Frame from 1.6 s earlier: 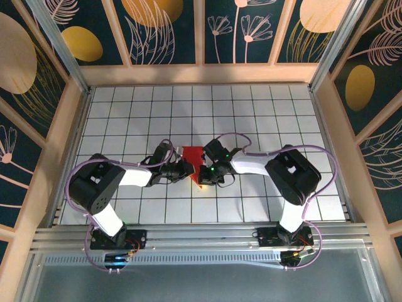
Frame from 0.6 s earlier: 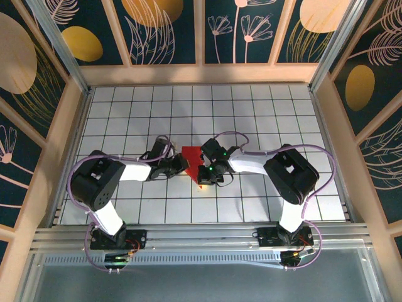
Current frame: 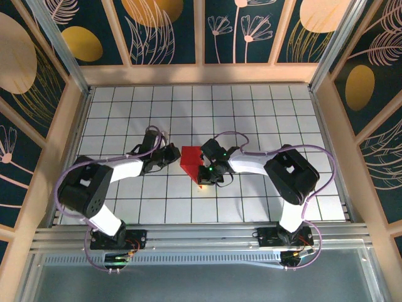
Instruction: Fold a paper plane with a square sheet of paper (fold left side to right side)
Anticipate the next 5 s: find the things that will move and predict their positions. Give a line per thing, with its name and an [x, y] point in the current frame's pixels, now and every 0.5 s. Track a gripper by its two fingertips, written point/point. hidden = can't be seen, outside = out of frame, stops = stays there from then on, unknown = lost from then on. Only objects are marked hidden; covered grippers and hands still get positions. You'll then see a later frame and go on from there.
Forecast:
robot's left gripper: [179, 154]/[179, 154] [193, 166]/[193, 166] [190, 169]/[190, 169] [190, 169]/[190, 169] [190, 169]/[190, 169] [190, 168]/[190, 168] [190, 168]/[191, 168] [191, 168]/[191, 168] [191, 167]/[192, 167] [177, 149]/[181, 146] [173, 160]/[179, 154]
robot's right gripper: [201, 184]/[201, 184] [201, 184]/[201, 184] [201, 184]/[201, 184] [199, 179]/[199, 179] [193, 175]/[193, 175] [194, 178]/[194, 178] [196, 180]/[196, 180] [202, 185]/[202, 185] [210, 169]/[215, 171] [205, 165]/[213, 166] [200, 165]/[201, 165]

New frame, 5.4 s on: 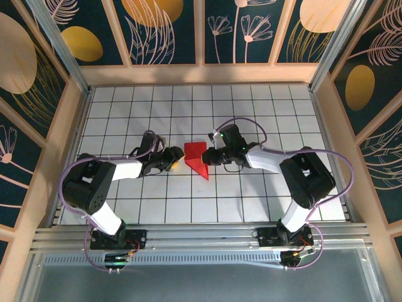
robot's left gripper: [178, 161]/[184, 155] [184, 158]/[189, 152] [188, 156]/[193, 150] [192, 155]/[193, 153] [193, 153]/[193, 153] [193, 148]/[194, 148] [194, 149]/[194, 149] [194, 149]/[194, 149] [194, 149]/[194, 149] [194, 149]/[194, 149] [187, 150]/[191, 145]
robot's right gripper: [202, 160]/[202, 160] [203, 161]/[204, 161] [205, 160]/[205, 160] [208, 160]/[208, 160] [216, 154]/[225, 154] [200, 173]/[210, 170] [203, 174]/[211, 171] [204, 172]/[211, 170] [206, 171]/[211, 169] [208, 170]/[210, 169] [209, 171]/[209, 171]

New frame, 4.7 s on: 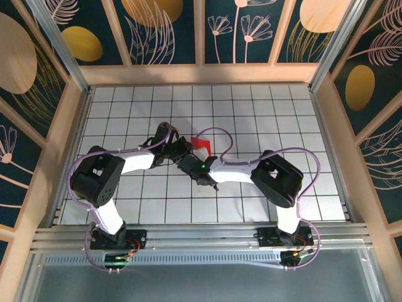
robot's left gripper: [193, 150]/[194, 150] [174, 142]/[180, 136] [170, 157]/[176, 153] [187, 163]/[193, 160] [191, 162]/[197, 158] [193, 159]/[199, 154] stops

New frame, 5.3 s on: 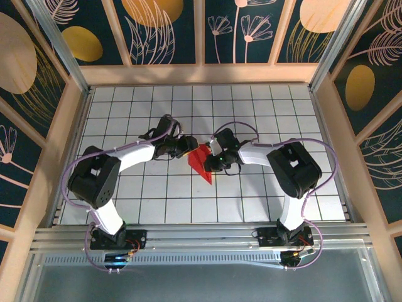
robot's left gripper: [190, 151]/[197, 147] [191, 160]/[196, 157] [197, 160]/[203, 157] stops
robot's right gripper: [205, 169]/[205, 169] [206, 173]/[206, 173] [207, 173]/[207, 173] [206, 173]/[207, 173] [205, 169]/[209, 169] [205, 166]/[210, 166] [207, 168]/[213, 169] [208, 165]/[214, 166] [209, 161]/[213, 162] [210, 165]/[210, 165] [212, 165]/[212, 165]

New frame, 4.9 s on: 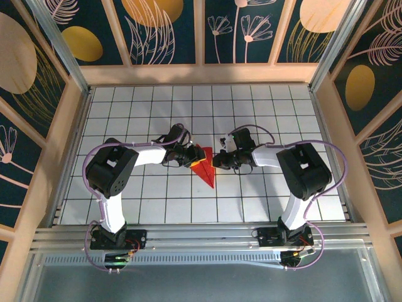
robot's left gripper: [198, 161]/[204, 158] [198, 161]/[204, 158] [198, 161]/[204, 157] [203, 150]/[204, 149] [204, 158]/[204, 158] stops
robot's right gripper: [212, 165]/[212, 165] [212, 166]/[212, 166] [212, 167]/[212, 167] [212, 167]/[212, 167] [212, 167]/[212, 167] [212, 167]/[212, 167] [210, 161]/[214, 162] [207, 167]/[207, 167] [203, 176]/[203, 176] [207, 179]/[207, 179] [208, 181]/[208, 181]

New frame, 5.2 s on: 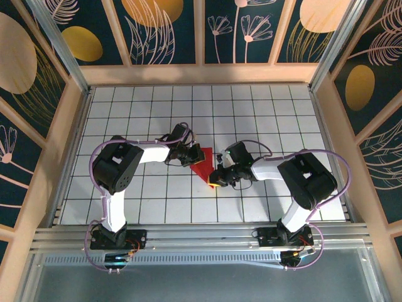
robot's right gripper: [208, 183]/[208, 183] [208, 183]/[208, 184] [207, 177]/[208, 177] [208, 181]/[208, 181] [208, 182]/[208, 182] [206, 174]/[206, 175] [207, 181]/[207, 181] [207, 182]/[207, 182] [207, 182]/[207, 182] [208, 186]/[208, 186] [212, 190]/[212, 190]

